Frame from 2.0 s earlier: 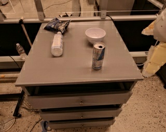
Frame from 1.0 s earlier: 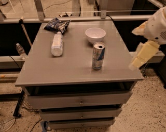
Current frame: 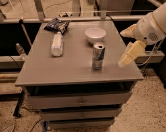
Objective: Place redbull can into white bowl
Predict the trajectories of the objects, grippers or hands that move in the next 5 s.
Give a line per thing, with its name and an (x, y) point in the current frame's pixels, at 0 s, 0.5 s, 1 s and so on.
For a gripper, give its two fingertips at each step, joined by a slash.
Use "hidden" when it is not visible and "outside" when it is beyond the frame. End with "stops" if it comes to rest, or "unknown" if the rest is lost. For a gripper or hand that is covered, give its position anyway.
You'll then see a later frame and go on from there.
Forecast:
Red Bull can: (98, 56) (98, 56) (98, 56) (98, 56) (98, 56) (98, 56) (98, 56) (98, 57) (100, 54) (103, 51) (106, 47)
robot gripper: (121, 65)/(121, 34) (117, 64)/(118, 34) (110, 64)/(110, 34) (106, 66)/(106, 37) (103, 67)/(104, 39) (100, 66)/(101, 41) (95, 62)/(100, 46) (96, 60)/(100, 47) (98, 56)/(102, 45) (100, 52)/(105, 41) (103, 48)/(107, 38)

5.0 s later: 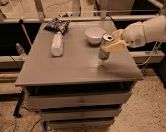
Red Bull can: (106, 47) (104, 32) (102, 27) (100, 25) (98, 22) (96, 22) (97, 23) (97, 27) (97, 28) (96, 29) (95, 29)
robot gripper: (103, 48)/(107, 38) (100, 34)/(104, 23) (99, 29)/(103, 17) (97, 27)/(101, 16) (94, 24)/(98, 14) (93, 23)/(97, 14) (94, 25)/(98, 16) (94, 28)/(98, 20) (93, 29)/(97, 21) (93, 30)/(97, 22) (92, 31)/(96, 22)

